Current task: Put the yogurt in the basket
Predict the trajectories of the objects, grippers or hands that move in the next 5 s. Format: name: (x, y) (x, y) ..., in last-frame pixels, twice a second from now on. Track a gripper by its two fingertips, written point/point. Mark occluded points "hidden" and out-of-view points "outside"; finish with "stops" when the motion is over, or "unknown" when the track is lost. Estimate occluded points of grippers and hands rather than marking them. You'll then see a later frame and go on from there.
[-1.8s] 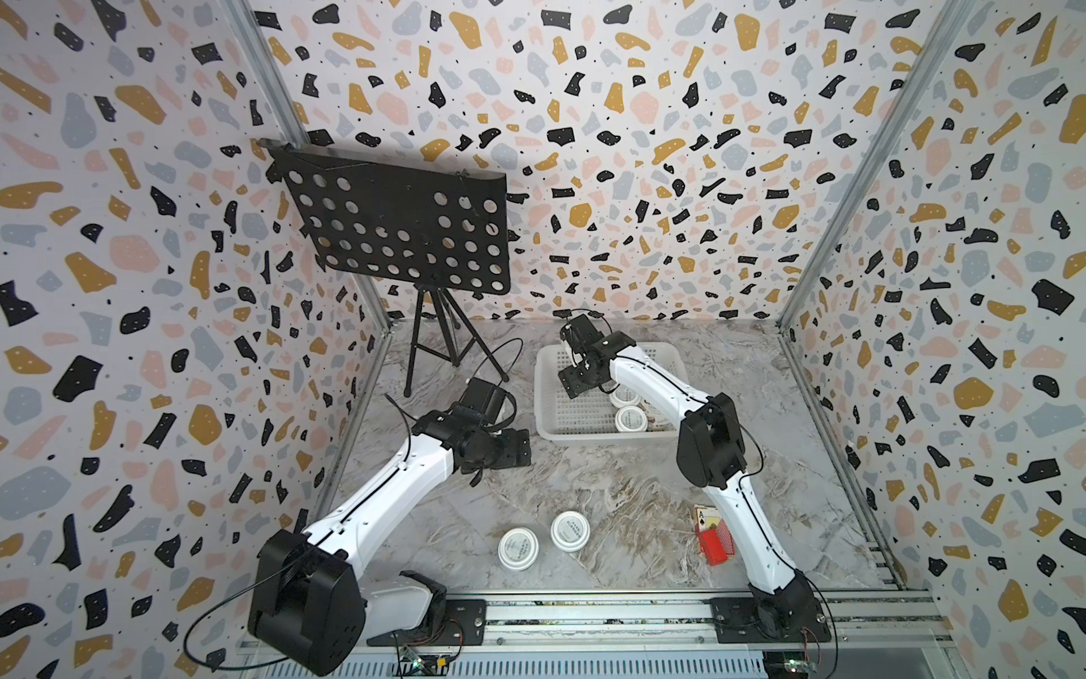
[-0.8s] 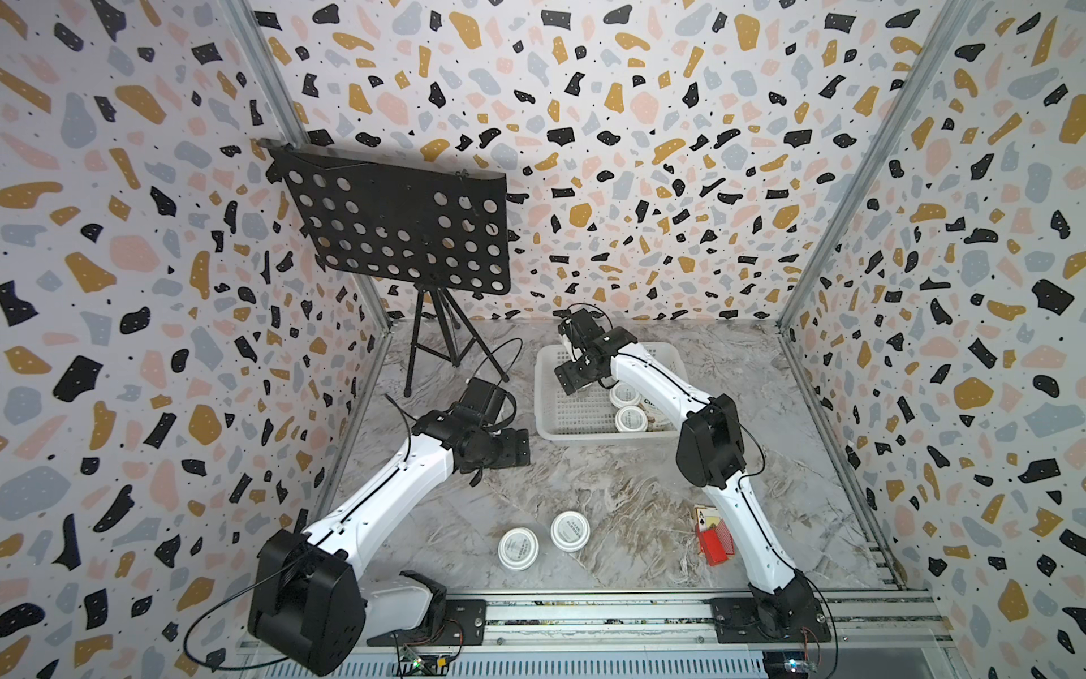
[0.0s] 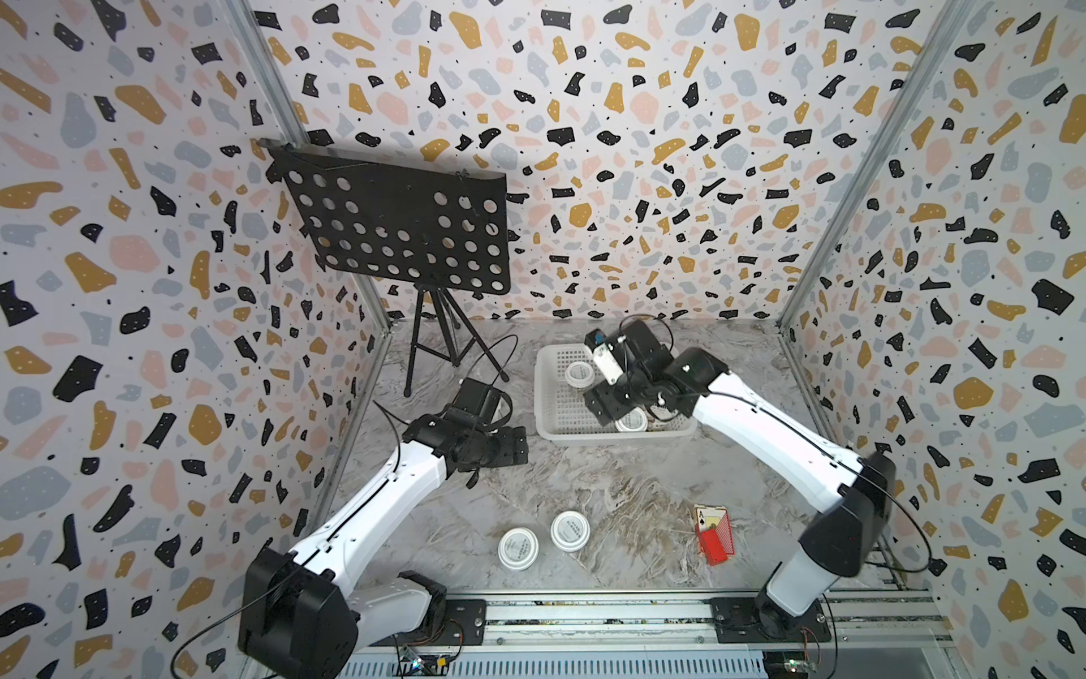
white yogurt cup: (570, 530) (570, 530) (570, 530) (570, 530) (570, 530) (570, 530) (574, 504) (578, 473) hidden hidden hidden
right gripper: (587, 397)/(604, 423) (563, 538)/(596, 558) (555, 538)/(586, 557) (553, 535)/(584, 554) (552, 536)/(582, 556) (553, 535)/(582, 554) (556, 508)/(584, 528) (559, 475)/(587, 497) (568, 410)/(588, 432) (567, 400)/(585, 420) (563, 402)/(579, 422)

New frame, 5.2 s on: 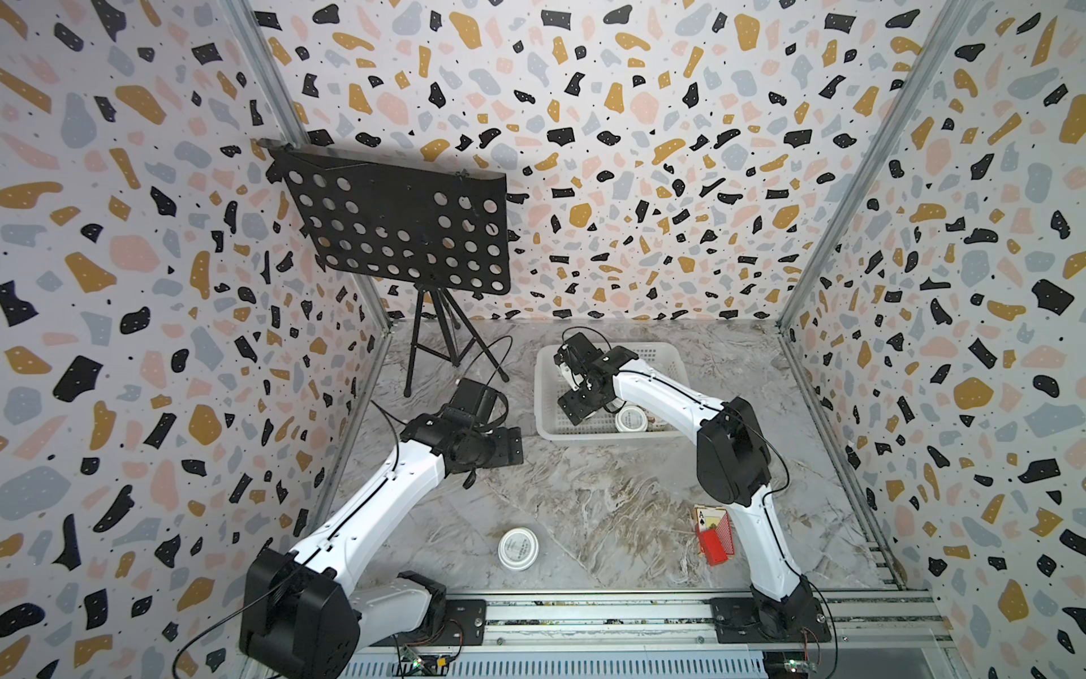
left gripper: (519, 431)/(521, 460) (519, 431)/(521, 460) (518, 429)/(521, 460) (518, 429)/(521, 460) (518, 429)/(521, 460) (518, 429)/(521, 460) (518, 429)/(521, 460) (518, 429)/(521, 460) (512, 426)/(516, 457) (494, 418)/(502, 446) (492, 416)/(500, 446)
right gripper: (562, 402)/(577, 423) (558, 401)/(574, 423) (560, 397)/(575, 419) (566, 401)/(583, 423) (570, 405)/(587, 427) (570, 406)/(587, 426) (569, 406)/(586, 426) (567, 407)/(584, 428) (577, 394)/(596, 419) (516, 526)/(546, 545) (504, 558)/(538, 573)

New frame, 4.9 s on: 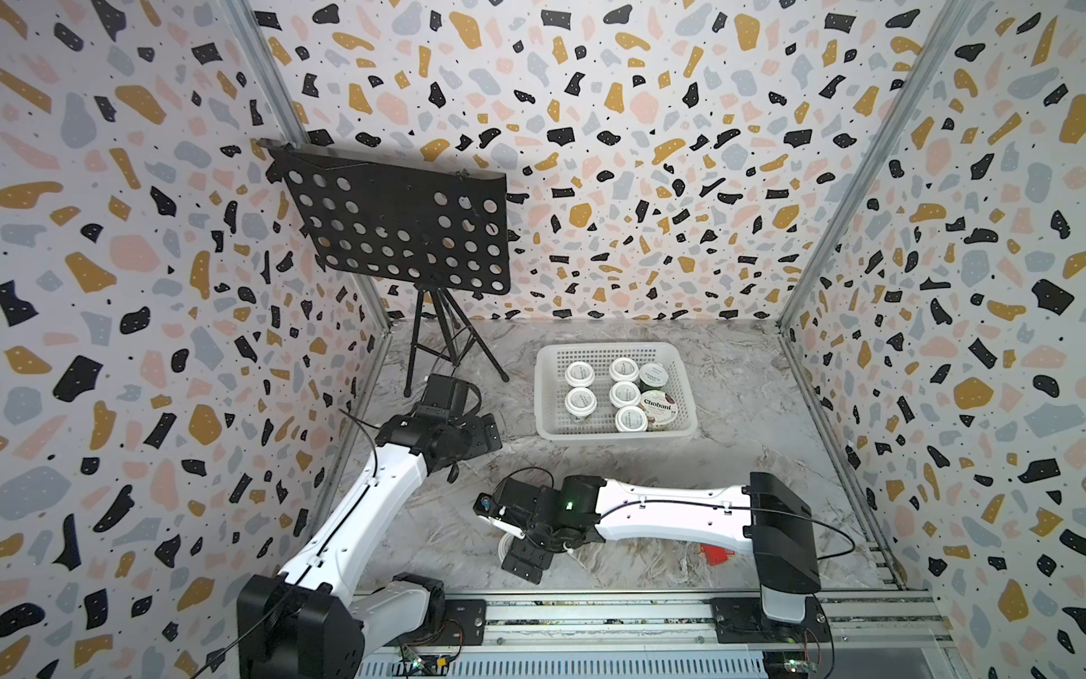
white yogurt cup: (518, 547) (518, 547) (518, 547) hidden hidden (524, 525) hidden hidden hidden (587, 421) (589, 422)
right gripper: (504, 560)/(538, 575) (506, 552)/(540, 567) (503, 554)/(537, 570) (497, 552)/(528, 569) (500, 543)/(530, 560) (505, 532)/(536, 549) (547, 443)/(570, 465) (565, 405)/(584, 429) stops

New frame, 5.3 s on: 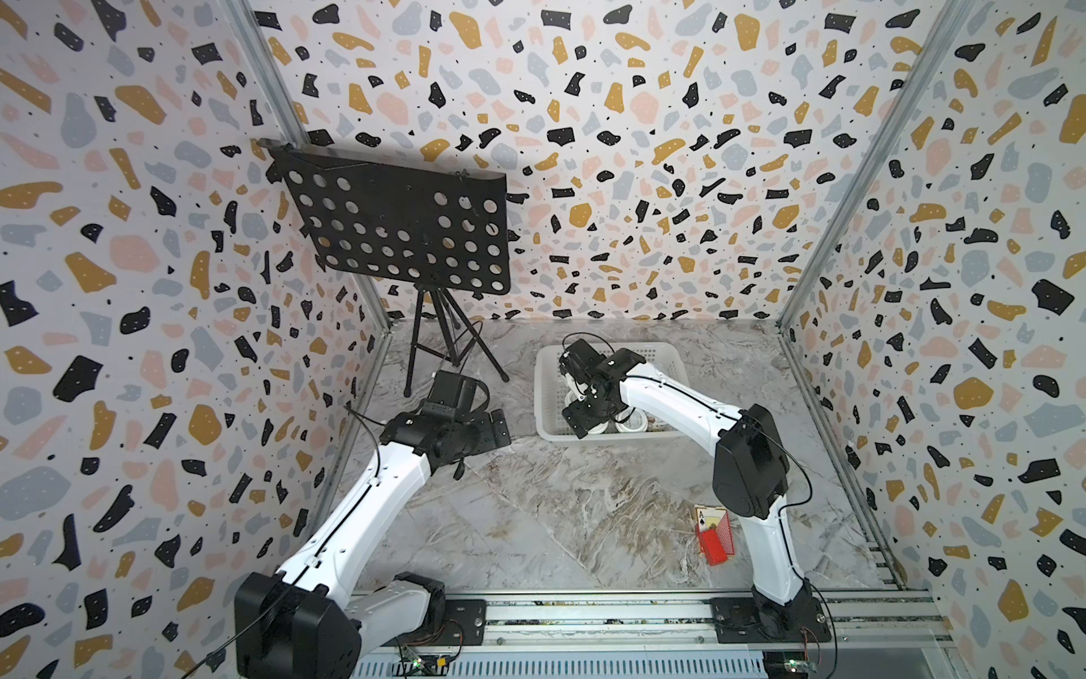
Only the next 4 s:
left gripper: (501, 412)/(509, 443) (501, 412)/(509, 443) (488, 421)/(498, 451) (478, 430)/(487, 460) (487, 431)/(490, 460) (482, 423)/(482, 452) stops
right gripper: (565, 412)/(582, 436) (565, 412)/(582, 436) (606, 418)/(622, 441) (661, 429)/(674, 451) (698, 437)/(706, 461) (718, 426)/(719, 450) (709, 426)/(711, 450) stops

